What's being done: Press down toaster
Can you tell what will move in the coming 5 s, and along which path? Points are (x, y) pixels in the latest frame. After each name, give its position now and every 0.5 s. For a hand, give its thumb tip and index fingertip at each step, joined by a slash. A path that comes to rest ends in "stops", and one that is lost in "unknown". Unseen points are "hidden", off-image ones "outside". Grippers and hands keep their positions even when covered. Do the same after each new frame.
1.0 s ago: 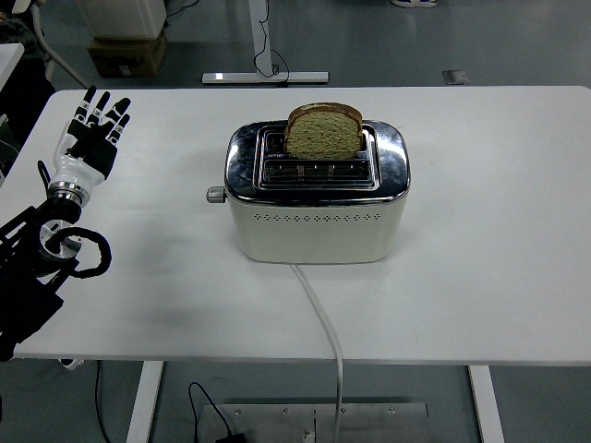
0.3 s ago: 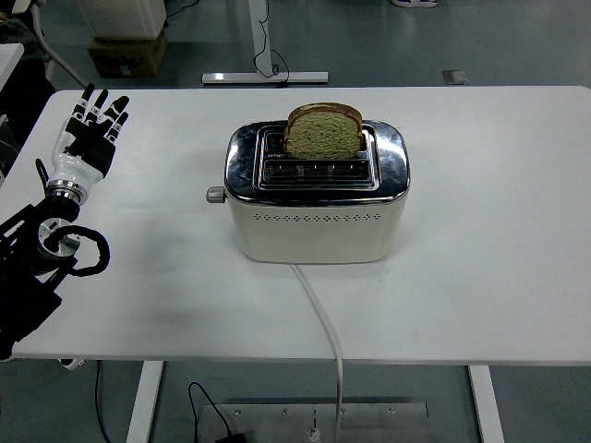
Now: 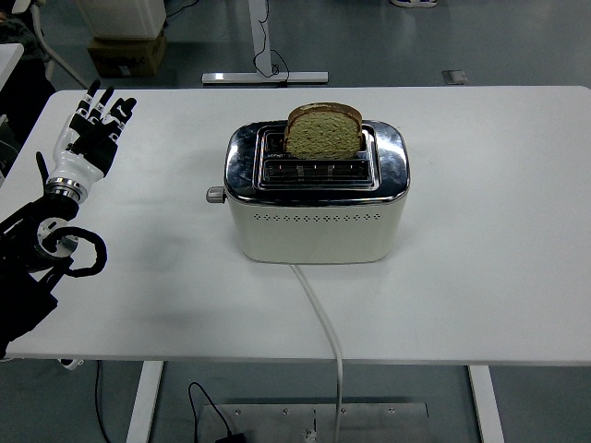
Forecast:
black and white robot hand: (134, 101)/(98, 81) (137, 117)/(98, 82) (149, 137)/(114, 85) (144, 166)/(121, 96) (151, 203)/(148, 119) (152, 237)/(169, 151) (148, 250)/(174, 168) (160, 257)/(188, 176) (164, 261)/(192, 182) (171, 262)/(197, 181) (172, 271)/(199, 191)

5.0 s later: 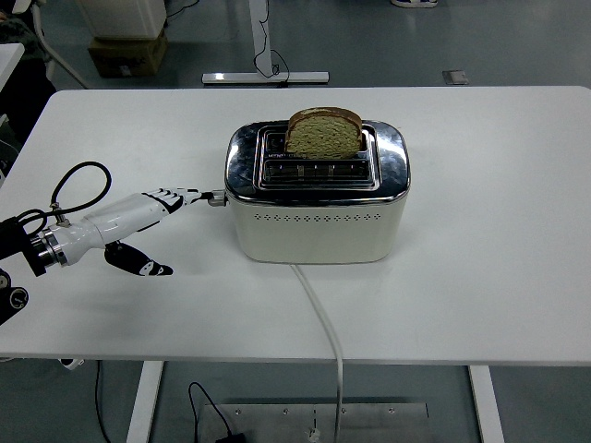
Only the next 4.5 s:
slice of bread: (323, 144) (324, 150) (324, 153) (325, 162) (325, 161) (325, 140) stops
silver toaster lever: (217, 198) (218, 203) (219, 206) (222, 213) (221, 213) (216, 195) stops
black and white robot hand: (172, 271)/(199, 191) (176, 276)/(204, 196) (177, 278)/(205, 200) (179, 286)/(206, 208) (176, 285)/(202, 209) (171, 248)/(181, 166) (161, 184)/(144, 102) (136, 135)/(95, 77) (136, 125)/(89, 85) (149, 125)/(102, 94)

